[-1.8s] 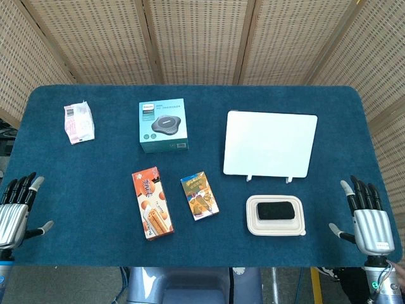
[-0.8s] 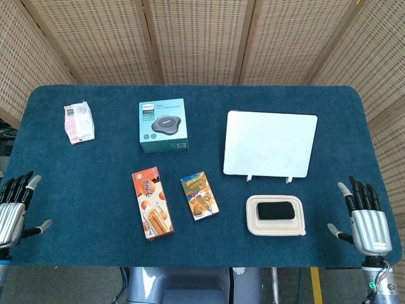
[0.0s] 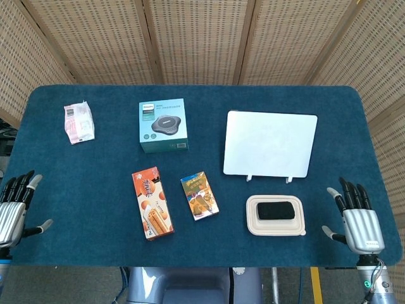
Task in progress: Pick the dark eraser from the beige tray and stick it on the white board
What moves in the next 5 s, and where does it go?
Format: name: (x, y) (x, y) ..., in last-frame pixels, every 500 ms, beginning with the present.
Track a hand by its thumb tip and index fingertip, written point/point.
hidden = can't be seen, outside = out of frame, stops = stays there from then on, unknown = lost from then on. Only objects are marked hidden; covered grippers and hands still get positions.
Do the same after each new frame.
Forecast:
right robot hand: (323, 227)/(328, 188) (311, 224)/(308, 186) (290, 229)/(282, 194) (280, 228)/(272, 195) (277, 226)/(267, 194) (278, 225)/(268, 194) (280, 222)/(269, 193) (281, 221)/(270, 192) (281, 221)/(271, 191) (283, 220)/(274, 193) (283, 220)/(275, 194)

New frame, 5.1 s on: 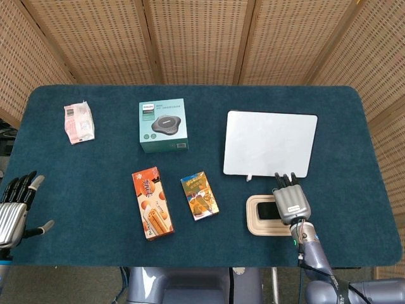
dark eraser: (276, 210) (277, 212) (277, 211) (278, 192) (279, 170) (283, 157) (284, 150) (280, 150) (276, 150) (274, 150) (272, 150)
right robot hand: (283, 220)/(275, 194) (283, 221)/(277, 199) (284, 220)/(278, 199) (284, 202)/(281, 176) (281, 180)/(288, 156) (284, 168)/(293, 145) (285, 161)/(294, 139) (281, 161)/(289, 139) (278, 161)/(285, 139) (276, 161)/(282, 139) (276, 162)/(281, 139)

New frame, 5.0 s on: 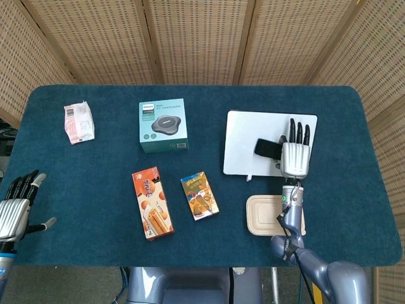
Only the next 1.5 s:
right robot hand: (276, 161)/(281, 139) (279, 164)/(286, 131) (280, 168)/(293, 131) (305, 187)/(318, 150)

